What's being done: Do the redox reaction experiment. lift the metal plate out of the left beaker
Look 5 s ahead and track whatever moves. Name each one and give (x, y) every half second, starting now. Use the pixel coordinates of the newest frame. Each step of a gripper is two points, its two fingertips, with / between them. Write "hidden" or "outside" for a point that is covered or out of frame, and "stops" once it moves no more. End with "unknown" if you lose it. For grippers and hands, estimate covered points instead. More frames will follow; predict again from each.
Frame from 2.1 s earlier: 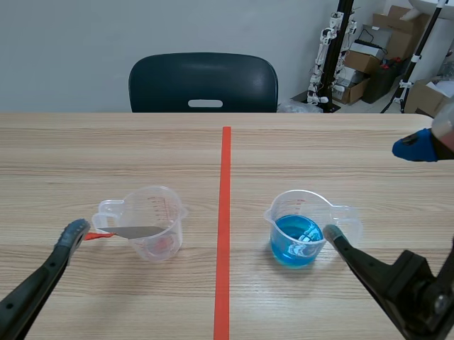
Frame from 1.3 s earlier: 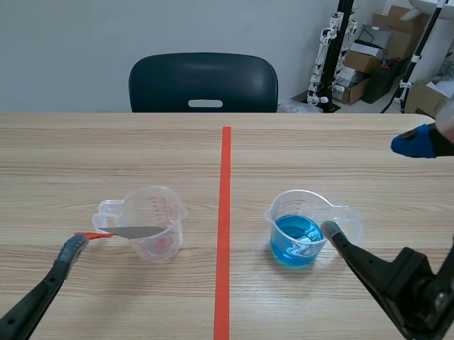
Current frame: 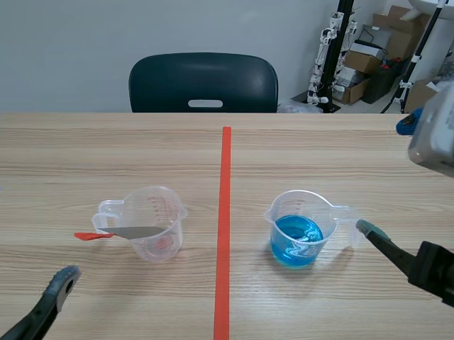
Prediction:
robot's left gripper: outside/(65, 266) outside outside (13, 312)/(77, 330) (22, 309)/(84, 327) (27, 286)/(88, 303) stops
robot's right gripper: (370, 220)/(410, 131) (393, 190)/(425, 103) (369, 204)/(388, 102) (379, 183)/(407, 93) (345, 196)/(371, 119) (278, 232)/(291, 148) (213, 237)/(224, 153) (174, 254)/(183, 178) (133, 270)/(141, 193) (131, 251)/(134, 209) (129, 246)/(131, 213)

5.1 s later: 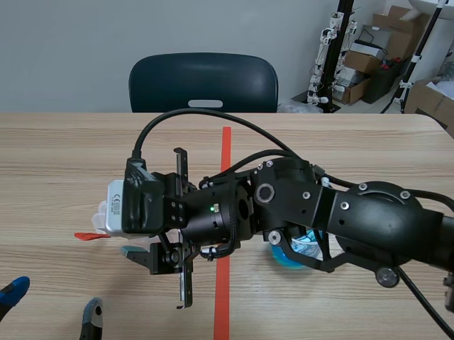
metal plate with red tag: (129, 232) (129, 232) (130, 222) (132, 212) (134, 200) (143, 181) (120, 134) (112, 107) (120, 107) (129, 101) (137, 96)
robot's right gripper: (128, 244)/(130, 214) (125, 239)/(127, 219) (125, 225)/(125, 223) (131, 192)/(131, 191) (136, 178)/(136, 177) (143, 153)/(144, 153) (118, 95)/(118, 95) (117, 55)/(117, 55) (117, 62)/(118, 62) (122, 69)/(123, 68) (138, 47)/(139, 47)

